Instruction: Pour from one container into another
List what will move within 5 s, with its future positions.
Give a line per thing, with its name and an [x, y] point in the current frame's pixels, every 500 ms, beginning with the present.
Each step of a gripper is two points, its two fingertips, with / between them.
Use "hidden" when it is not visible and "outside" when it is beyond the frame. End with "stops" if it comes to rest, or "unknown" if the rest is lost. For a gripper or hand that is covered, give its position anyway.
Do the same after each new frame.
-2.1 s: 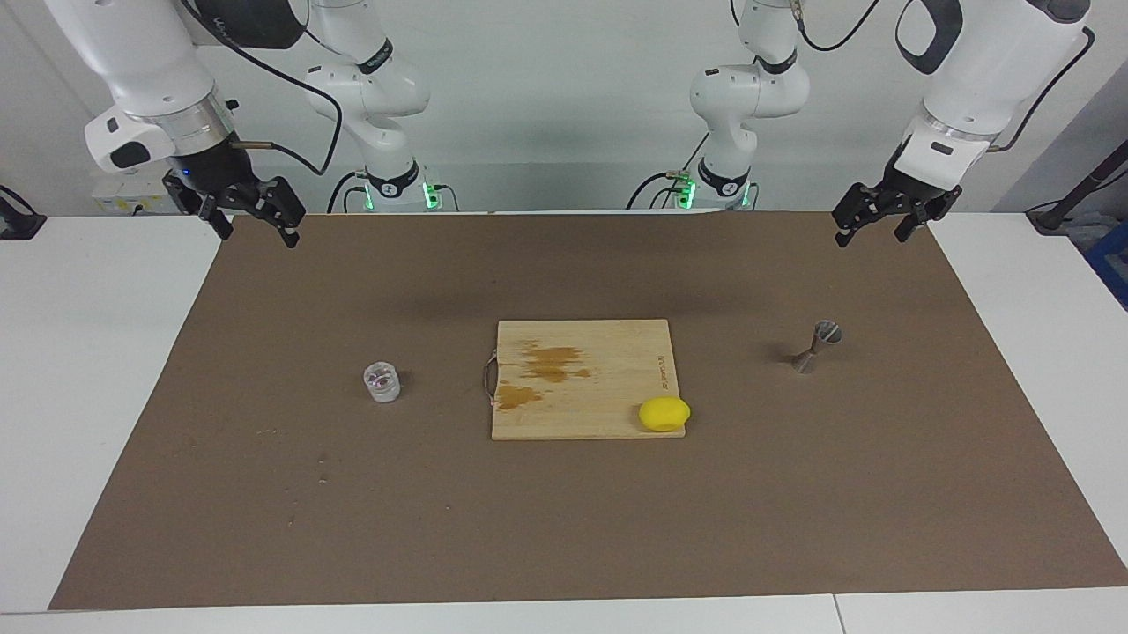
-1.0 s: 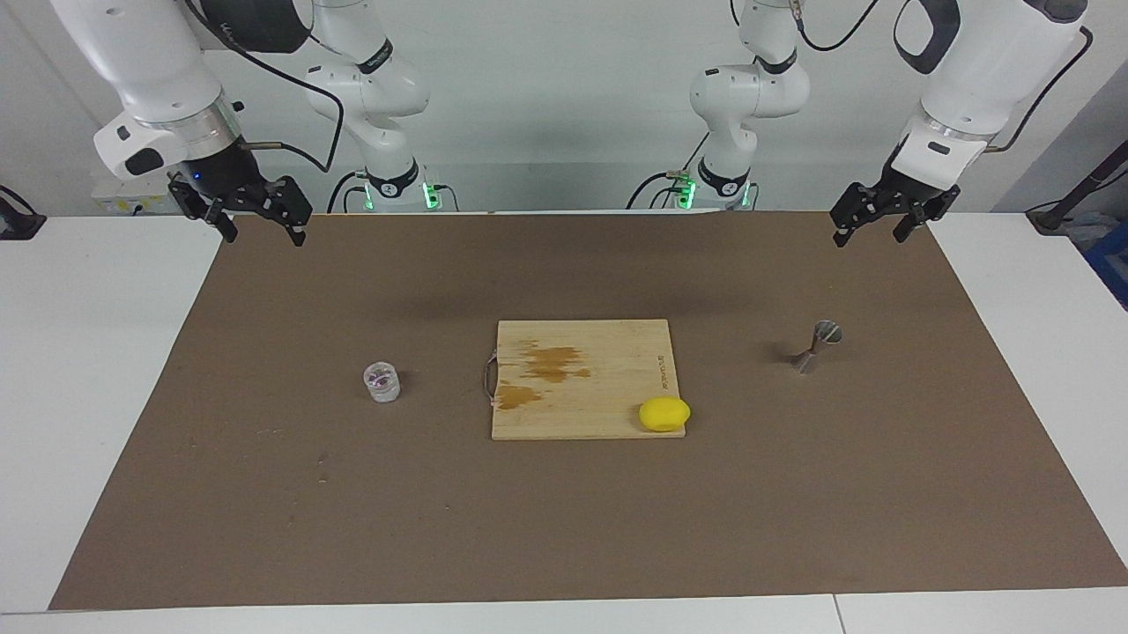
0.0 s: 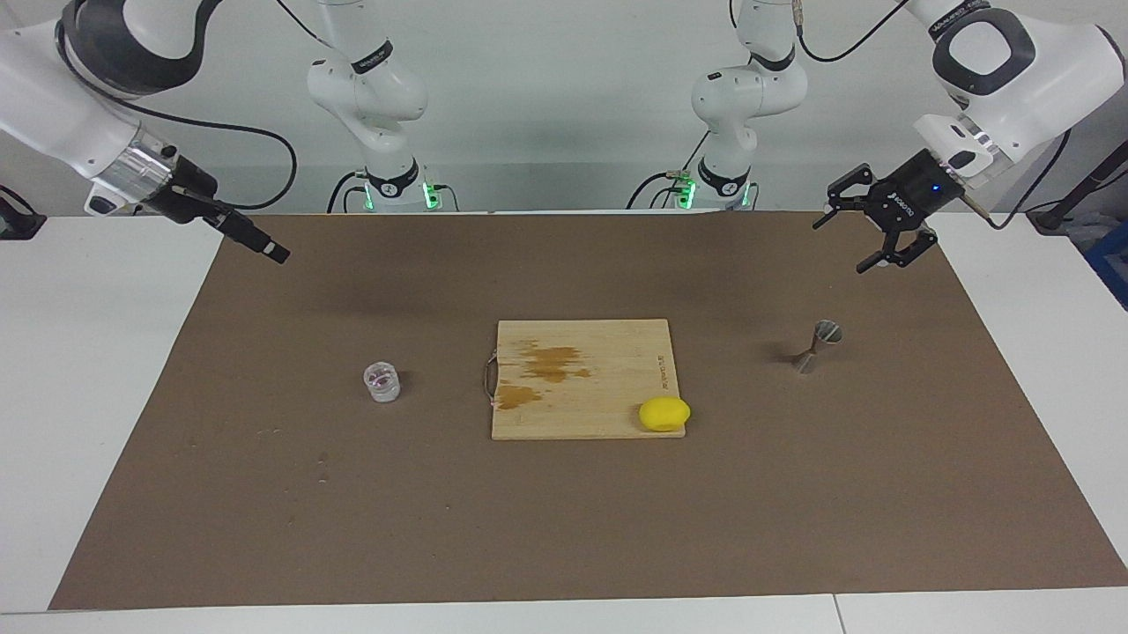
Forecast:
robot's left gripper: [819, 228]/[860, 268] [835, 238]/[868, 287] [822, 260]/[846, 311] [828, 285]/[853, 332] [814, 303]/[837, 346] [808, 310]/[829, 352] [814, 308]/[836, 349] [813, 312]/[838, 353] stops
robot's right gripper: [262, 242]/[285, 258] [280, 272]/[268, 303] [294, 315]/[274, 353] [301, 341]/[273, 382] [355, 357]/[333, 401] [370, 352]/[353, 396] [382, 354]/[367, 397] [388, 356]/[374, 399] stops

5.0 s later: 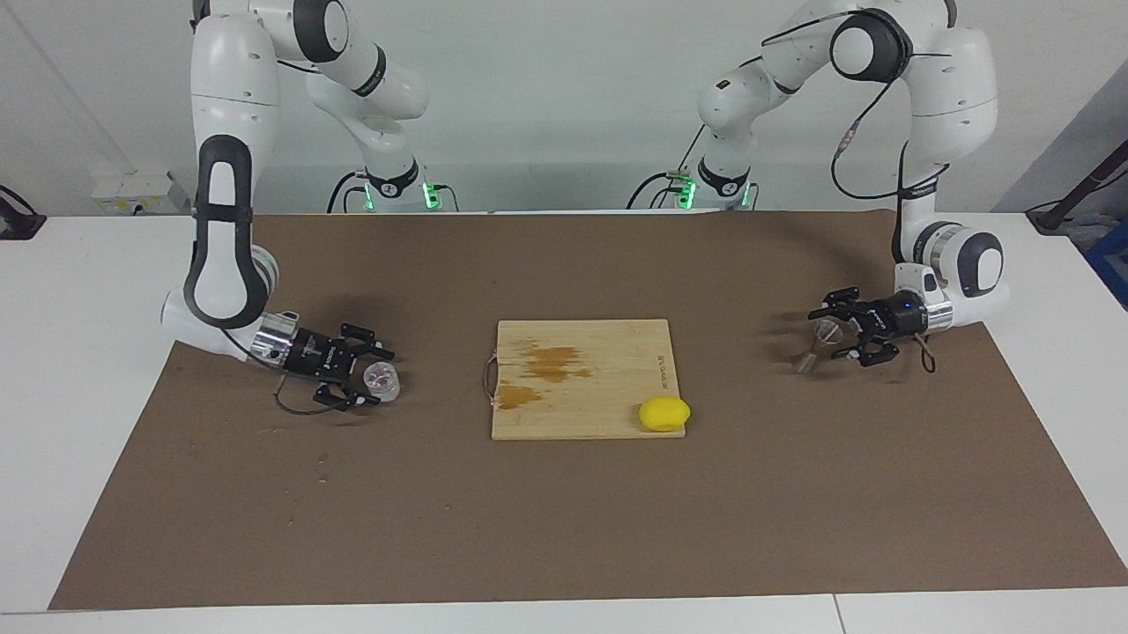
small clear glass: [381, 382] [384, 379] [384, 379] [376, 373] [383, 358] [412, 344] [431, 339] [440, 337] [451, 335] [476, 335] [502, 332]
metal jigger: [818, 347] [818, 347] [816, 347] [804, 350] [779, 346] [731, 336] [670, 333] [605, 336] [598, 345] [590, 350] [589, 352]
robot's left gripper: [812, 317]/[834, 354] [812, 322]/[829, 350] [811, 325]/[824, 347] [805, 327]/[818, 349] [773, 324]/[784, 348] [738, 306]/[746, 331] [650, 302]/[654, 327] [593, 314]/[599, 339] [587, 322]/[595, 346] [579, 328]/[587, 352] [577, 331]/[586, 354]
robot's right gripper: [394, 360]/[381, 401] [396, 370]/[389, 394] [396, 371]/[389, 394] [390, 369]/[382, 392] [390, 353]/[381, 376] [430, 336]/[424, 361] [442, 329]/[436, 355] [451, 328]/[446, 354] [454, 327]/[450, 352] [485, 327]/[481, 352] [508, 326]/[505, 351]

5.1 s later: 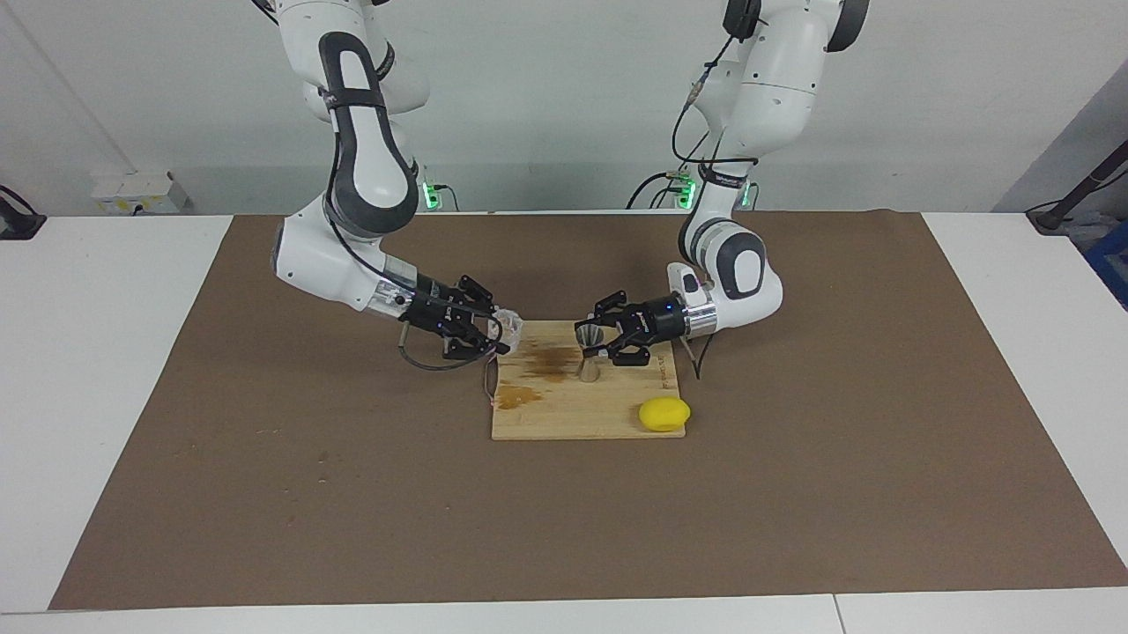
small clear glass: [506, 331] [515, 329] [531, 326] [544, 323] [554, 323] [556, 326] [561, 324] [566, 325] stops
robot's left gripper: [577, 331]/[585, 354] [581, 322]/[597, 365] [597, 329]/[616, 372] [644, 331]/[663, 373] [683, 325]/[702, 367] [701, 321]/[720, 361] [724, 314]/[743, 354] [746, 296]/[764, 339] [765, 275]/[786, 320] [785, 253]/[813, 295] [808, 240]/[844, 276]
robot's right gripper: [510, 325]/[508, 350] [519, 323]/[517, 348] [534, 322]/[533, 346] [545, 320]/[546, 344] [556, 319]/[557, 343] [554, 324]/[555, 348] [559, 323]/[561, 347] stops

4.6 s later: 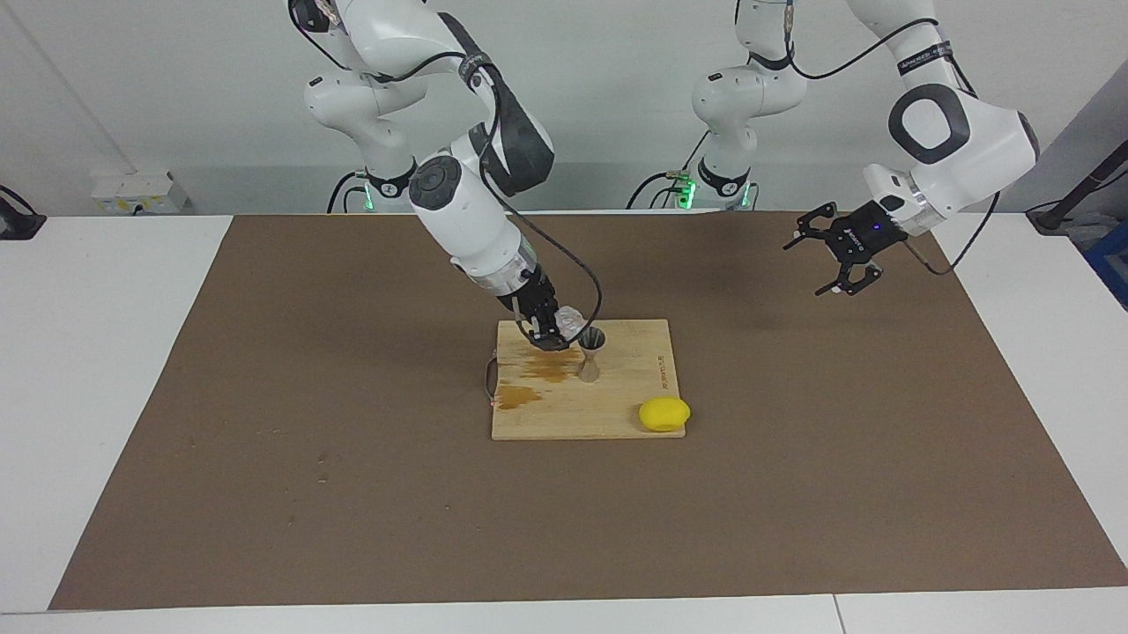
small clear glass: [571, 324] [574, 324] [576, 324] [578, 324] [576, 324] [576, 324] [579, 328] [551, 335] [510, 344] [467, 350] [407, 334]
robot's left gripper: [788, 251]/[817, 292] [814, 237]/[852, 272] [840, 239]/[888, 263] [831, 234]/[880, 245] [834, 220]/[886, 230] [852, 198]/[910, 208] [868, 193]/[926, 195] [893, 189]/[948, 185] [885, 200]/[940, 197] [887, 239]/[944, 237] [871, 258]/[926, 255]
robot's right gripper: [561, 323]/[564, 346] [563, 324]/[565, 348] [571, 323]/[574, 346] [565, 323]/[568, 347] [564, 322]/[567, 346] [564, 323]/[566, 347] [566, 325]/[568, 349] [571, 334]/[570, 360] [540, 341]/[537, 368] [476, 345]/[470, 372] [415, 326]/[408, 352]

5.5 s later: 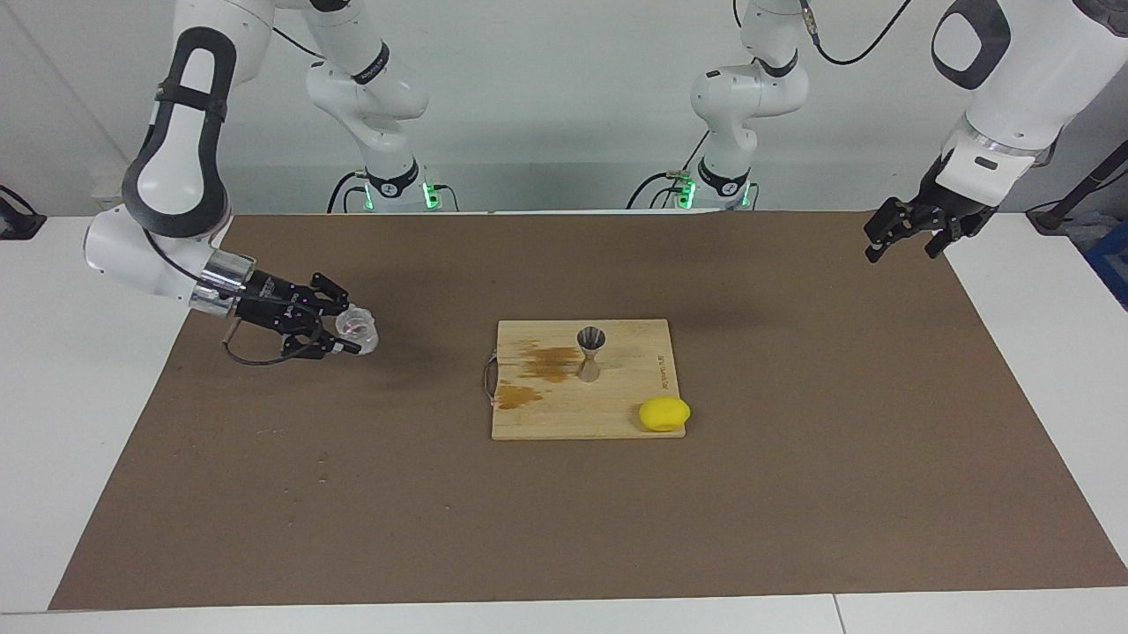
small clear glass: [356, 331] [342, 343] [349, 362] [364, 372] [373, 372] stops
robot's right gripper: [370, 324]/[362, 349] [351, 341]/[345, 364] [361, 354]/[356, 376] [374, 367]/[368, 389] [387, 367]/[383, 388] [388, 368]/[383, 389] [383, 360]/[375, 395] [375, 353]/[365, 392] [347, 322]/[345, 357] [312, 314]/[333, 342] [273, 310]/[313, 328]

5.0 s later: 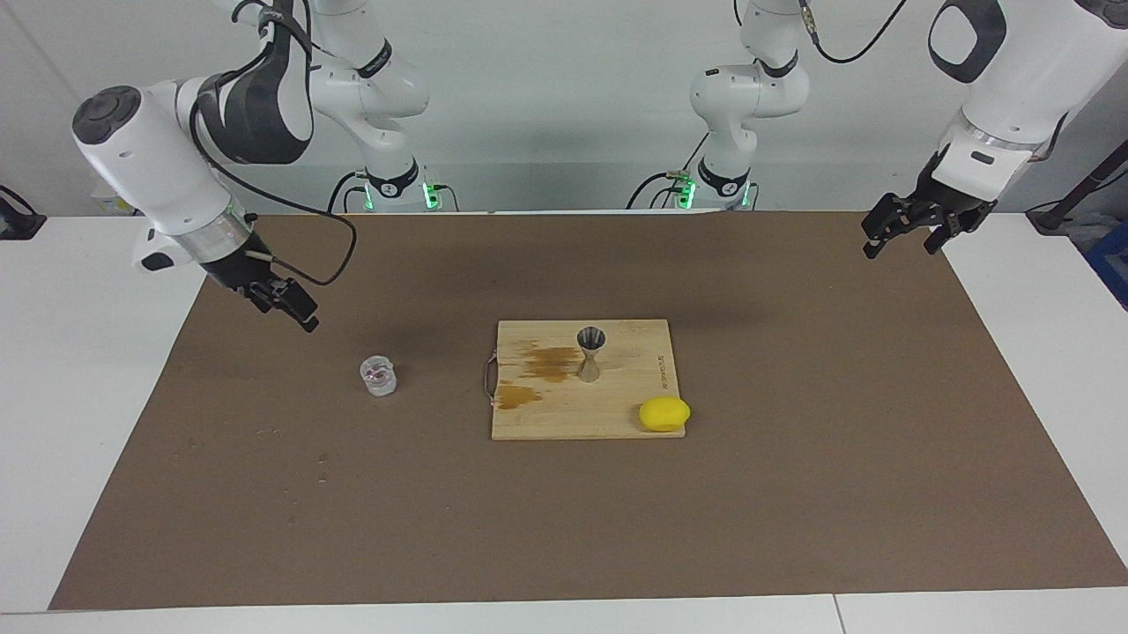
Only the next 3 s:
robot's right gripper: [273, 310]/[313, 328] [258, 273]/[313, 284] [238, 234]/[292, 246] [240, 242]/[297, 253] [239, 236]/[302, 244] [222, 233]/[284, 242] [222, 233]/[284, 242]

